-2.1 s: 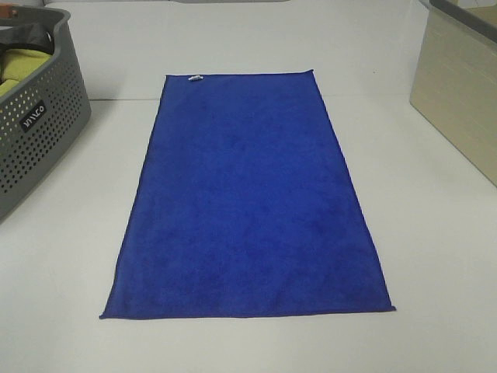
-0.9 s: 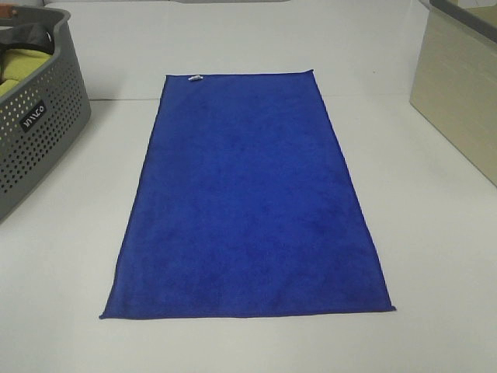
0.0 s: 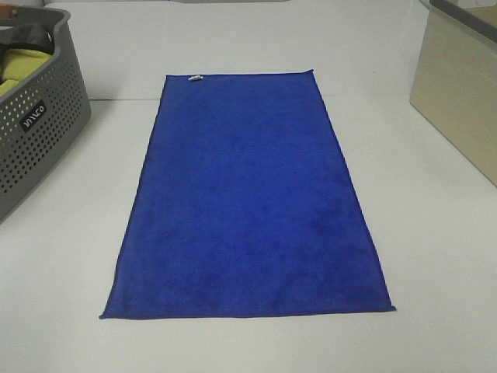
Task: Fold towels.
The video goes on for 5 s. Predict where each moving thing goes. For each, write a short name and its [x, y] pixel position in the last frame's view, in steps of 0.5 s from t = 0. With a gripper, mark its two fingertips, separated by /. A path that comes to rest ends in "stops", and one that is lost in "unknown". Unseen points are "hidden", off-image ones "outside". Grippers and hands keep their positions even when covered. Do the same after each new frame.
left gripper: outside outside outside outside outside [39, 215]/[1, 239] [88, 247]/[53, 266] [109, 257]/[78, 277] [128, 261]/[95, 281] [161, 267]/[130, 285] [158, 275]/[145, 284]
right gripper: outside outside outside outside outside [450, 186]/[495, 204] [408, 214]/[463, 233] [383, 232]/[432, 253] [360, 249]/[404, 275] [330, 251]/[370, 276] [336, 265]/[353, 276]

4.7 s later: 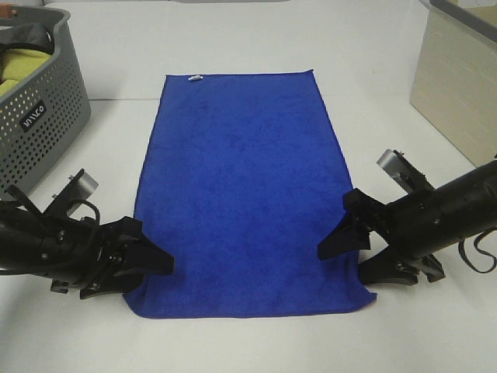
blue towel: [245, 205] [245, 205] [249, 224] [249, 243] [246, 209] [244, 172] [244, 150] [245, 136] [246, 134] [247, 139] [247, 141]
left gripper: [172, 266]/[142, 283] [151, 279]/[146, 284] [132, 308]/[128, 313] [124, 340]/[120, 346] [143, 250]/[139, 255] [163, 151]/[160, 155] [177, 92]/[174, 96] [177, 78]/[174, 82] [181, 78]/[167, 84] [189, 81]/[158, 89] [187, 102]/[149, 112]
right gripper: [319, 253]/[360, 274] [344, 271]/[349, 277] [372, 317]/[376, 322] [384, 328]/[388, 334] [359, 244]/[363, 248] [333, 152]/[336, 156] [315, 98]/[319, 101] [320, 85]/[323, 88] [318, 84]/[333, 92] [309, 85]/[342, 99] [310, 101]/[348, 117]

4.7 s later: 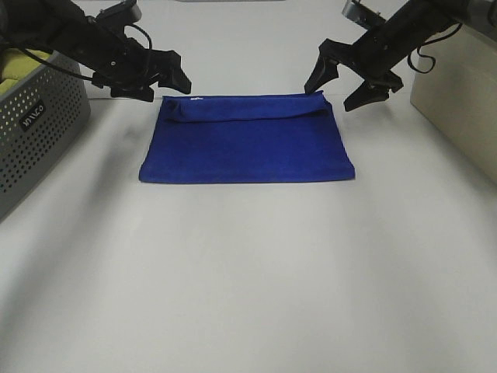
blue towel: [247, 141] [247, 141] [247, 141] [247, 141] [247, 141] [244, 170] [240, 176] [239, 161] [238, 157] [238, 153] [238, 152]
left gripper: [189, 89]/[153, 97] [184, 115]/[146, 125] [178, 140]/[140, 152] [174, 160]/[142, 171] [170, 168]/[162, 172] [149, 202]/[145, 206] [139, 195]/[135, 199] [146, 161]/[136, 166] [154, 151]/[131, 158] [163, 140]/[127, 150] [169, 139]/[129, 150]
right gripper: [306, 90]/[346, 106] [313, 110]/[351, 125] [319, 130]/[356, 144] [324, 148]/[352, 159] [324, 161]/[331, 164] [335, 195]/[339, 197] [339, 191]/[342, 193] [330, 159]/[340, 163] [317, 146]/[340, 157] [305, 133]/[341, 150] [302, 130]/[342, 149]

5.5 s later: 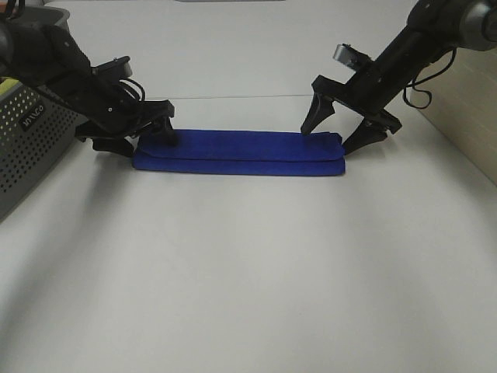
blue towel: [238, 153] [241, 151] [215, 151] [206, 136] [229, 141] [244, 146] [246, 147] [248, 150] stops
left gripper: [174, 141]/[134, 153] [166, 146]/[158, 150] [141, 127]/[135, 130] [162, 81]/[156, 83] [236, 93]/[215, 101] [263, 66]/[234, 82] [207, 37]/[179, 57] [188, 36]/[160, 55] [160, 25]/[128, 38] [117, 4]/[80, 10] outside
right gripper: [303, 131]/[343, 151] [304, 109]/[346, 128] [313, 82]/[357, 100] [312, 78]/[356, 99] [313, 69]/[358, 91] [304, 57]/[346, 84] [242, 70]/[276, 104] [219, 102]/[245, 138] [238, 79]/[271, 111] [270, 25]/[315, 53] [412, 0]/[436, 13]

